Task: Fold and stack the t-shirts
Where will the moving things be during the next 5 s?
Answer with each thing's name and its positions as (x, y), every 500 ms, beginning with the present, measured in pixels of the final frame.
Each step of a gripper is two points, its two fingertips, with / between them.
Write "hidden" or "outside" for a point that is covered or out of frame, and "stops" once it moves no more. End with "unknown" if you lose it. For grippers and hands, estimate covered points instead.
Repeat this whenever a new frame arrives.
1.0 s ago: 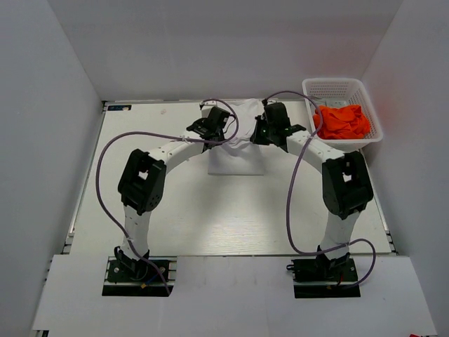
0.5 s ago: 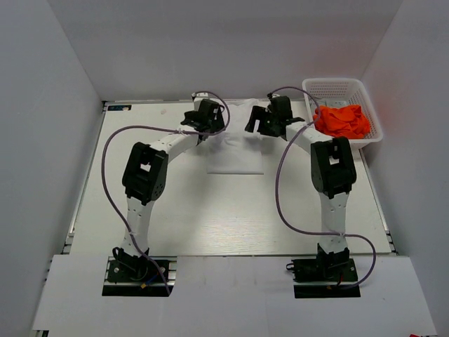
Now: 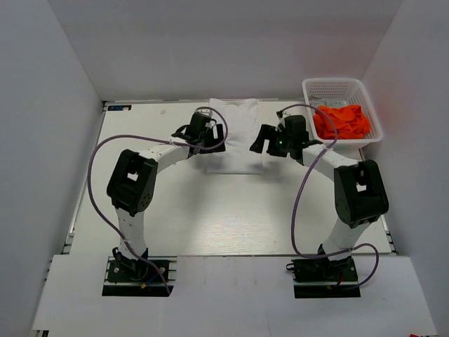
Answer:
white t-shirt: (235, 137) (233, 136) (232, 133) (232, 132) (233, 132) (234, 130) (234, 137) (236, 161) (240, 168) (242, 162) (240, 153)
robot's left gripper: (205, 149)/(224, 147) (217, 137)/(235, 136) (210, 130)/(228, 130) (189, 152)/(209, 149) (200, 158)/(205, 157) (207, 158)/(208, 158) (209, 165)/(210, 164) (215, 193)/(217, 193) (217, 184)/(219, 184) (216, 154)/(218, 153) (212, 136)/(213, 136)
robot's right gripper: (251, 148)/(267, 151) (244, 161)/(259, 164) (244, 164)/(259, 167) (239, 169)/(254, 172) (237, 167)/(248, 171) (241, 163)/(248, 166) (252, 169)/(252, 169) (262, 180)/(262, 180) (266, 177)/(266, 177) (268, 149)/(268, 149) (264, 131)/(264, 131)

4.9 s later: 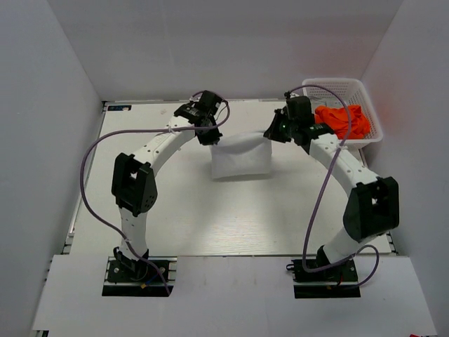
white t-shirt: (241, 156) (237, 145) (241, 143) (241, 143) (240, 143) (240, 143) (238, 143) (193, 133) (149, 125) (130, 120) (129, 121)
robot's left gripper: (213, 142)/(215, 142) (209, 129)/(215, 126) (205, 113)/(223, 107) (224, 122)/(241, 118) (222, 126)/(238, 123) (212, 128)/(231, 126) (218, 140)/(221, 140) (177, 135)/(177, 135) (126, 122)/(126, 122) (106, 117)/(118, 118) (112, 103)/(133, 101)
robot's right gripper: (265, 135)/(265, 135) (260, 121)/(260, 121) (259, 116)/(272, 124) (251, 133)/(264, 142) (251, 135)/(264, 142) (257, 144)/(271, 148) (261, 152)/(276, 156) (264, 152)/(280, 156) (264, 148)/(280, 152) (268, 150)/(285, 154) (271, 150)/(288, 154)

